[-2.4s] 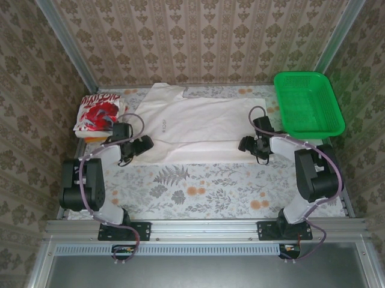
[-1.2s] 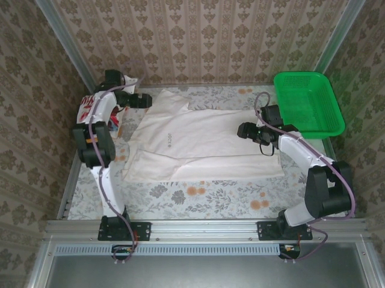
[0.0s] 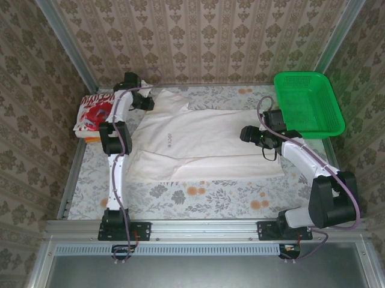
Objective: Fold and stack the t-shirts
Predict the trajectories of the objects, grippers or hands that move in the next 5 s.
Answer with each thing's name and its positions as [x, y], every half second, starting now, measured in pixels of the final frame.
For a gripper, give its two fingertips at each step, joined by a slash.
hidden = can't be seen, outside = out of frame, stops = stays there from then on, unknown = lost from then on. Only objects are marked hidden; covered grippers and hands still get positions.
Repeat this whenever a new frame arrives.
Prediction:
white t-shirt: [200, 142] [200, 142] [200, 142] [199, 142] [197, 141] [195, 140] [194, 139] [197, 139] [197, 141] [197, 146] [197, 151]
robot's left gripper: [151, 108]/[153, 108] [151, 109]/[154, 110] [152, 111]/[153, 111] [149, 104]/[149, 104] [143, 104]/[143, 104] [143, 105]/[143, 105] [143, 106]/[143, 106] [141, 99]/[141, 99] [140, 101]/[140, 101] [140, 116]/[140, 116] [138, 129]/[138, 129]
robot's right gripper: [244, 135]/[258, 139] [244, 135]/[259, 140] [248, 133]/[262, 138] [262, 108]/[271, 112] [255, 103]/[263, 107] [255, 103]/[262, 106] [259, 105]/[259, 105] [260, 102]/[260, 103] [266, 107]/[266, 107] [272, 121]/[273, 121] [275, 135]/[276, 135]

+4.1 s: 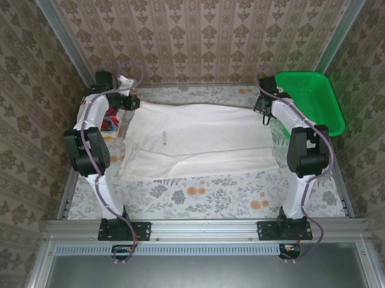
white t-shirt: [197, 141] [197, 147] [197, 153] [197, 156] [197, 157] [197, 157] [197, 157] [200, 155] [204, 149] [202, 146] [203, 146]
robot's left gripper: [140, 104]/[140, 104] [139, 119]/[140, 119] [137, 130]/[137, 130] [134, 147]/[134, 147] [133, 157]/[133, 157] [136, 161]/[137, 161] [133, 151]/[152, 150] [150, 158]/[167, 154] [161, 127]/[177, 126] [170, 108]/[184, 106] [175, 102]/[189, 100]
robot's right gripper: [267, 110]/[267, 110] [273, 124]/[273, 124] [276, 136]/[276, 137] [276, 148]/[277, 148] [274, 160]/[274, 160] [272, 162]/[272, 162] [258, 142]/[273, 147] [227, 138]/[240, 141] [237, 150]/[250, 154] [225, 166]/[239, 169] [209, 168]/[222, 169]

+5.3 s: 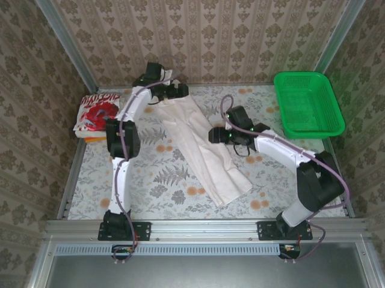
white t-shirt: [203, 146] [202, 144] [202, 144] [218, 142] [223, 142] [225, 142] [225, 142] [225, 142] [225, 139] [225, 134] [224, 128]
robot's left gripper: [172, 96]/[187, 93] [150, 123]/[169, 122] [144, 143]/[164, 140] [164, 142]/[183, 145] [191, 136]/[205, 146] [179, 135]/[191, 148] [173, 151]/[181, 170] [174, 157]/[179, 179] stops
robot's right gripper: [211, 137]/[225, 138] [194, 107]/[201, 107] [176, 108]/[186, 111] [211, 101]/[220, 108] [221, 104]/[234, 109] [225, 149]/[237, 135] [227, 202]/[226, 182] [229, 205]/[227, 192] [227, 199]/[227, 195] [227, 190]/[227, 190] [227, 154]/[227, 153]

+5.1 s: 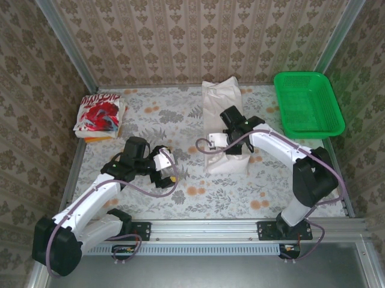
white t-shirt: [224, 127] [224, 123] [224, 121] [224, 120] stops
robot's left gripper: [172, 156]/[177, 178] [172, 156]/[178, 177] [172, 156]/[178, 177] [173, 155]/[178, 177] [173, 154]/[178, 176] [173, 154]/[179, 175] [174, 155]/[180, 176] [175, 154]/[181, 176] [179, 149]/[186, 169] stops
robot's right gripper: [226, 148]/[226, 147] [221, 130]/[221, 130] [221, 126]/[221, 126] [219, 121]/[219, 120] [218, 123]/[218, 123] [217, 123]/[217, 122] [221, 119]/[221, 119] [221, 122]/[223, 113] [224, 114]/[234, 103] [218, 124]/[228, 125] [210, 121]/[216, 123]

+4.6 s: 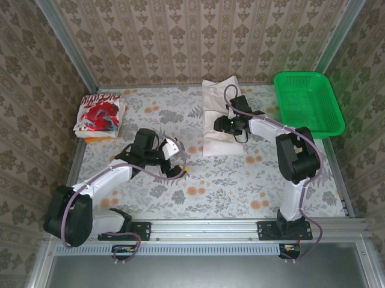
white t-shirt: [223, 118] [223, 118] [223, 118] [223, 118] [223, 118] [223, 118] [221, 123] [216, 138] stops
robot's left gripper: [181, 149]/[188, 168] [180, 148]/[187, 168] [182, 146]/[190, 165] [196, 139]/[203, 158] [192, 128]/[205, 141] [174, 134]/[190, 144] [161, 133]/[180, 140] [158, 137]/[177, 141] [159, 137]/[177, 137] [147, 136]/[164, 134] [147, 137]/[165, 137]
robot's right gripper: [217, 127]/[226, 129] [207, 117]/[213, 119] [205, 106]/[215, 110] [233, 116]/[241, 119] [237, 111]/[248, 114] [216, 119]/[233, 118] [215, 130]/[231, 129] [207, 147]/[224, 146] [207, 152]/[225, 143] [202, 185]/[203, 166] [205, 181]/[205, 175]

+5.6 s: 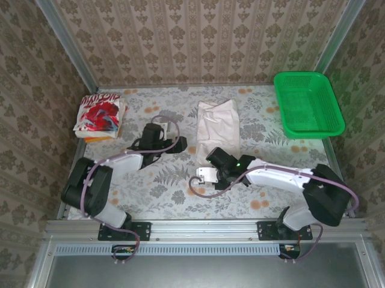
white t-shirt: [218, 143] [221, 148] [223, 149] [222, 149] [221, 145] [219, 141] [218, 140] [217, 138] stops
robot's left gripper: [167, 142]/[184, 141] [191, 139]/[198, 136] [200, 145]/[206, 142] [202, 146]/[202, 146] [199, 151]/[199, 151] [197, 152]/[197, 152] [197, 152]/[197, 152] [197, 152]/[197, 152] [197, 152]/[197, 152] [196, 152]/[197, 152] [185, 154]/[191, 150]
robot's right gripper: [213, 180]/[213, 180] [223, 183]/[223, 183] [222, 182]/[222, 182] [221, 180]/[221, 179] [220, 153]/[220, 153] [221, 128]/[221, 128] [215, 119]/[215, 119] [213, 119]/[213, 119] [213, 120]/[213, 120] [213, 122]/[215, 111] [216, 113]/[228, 95]

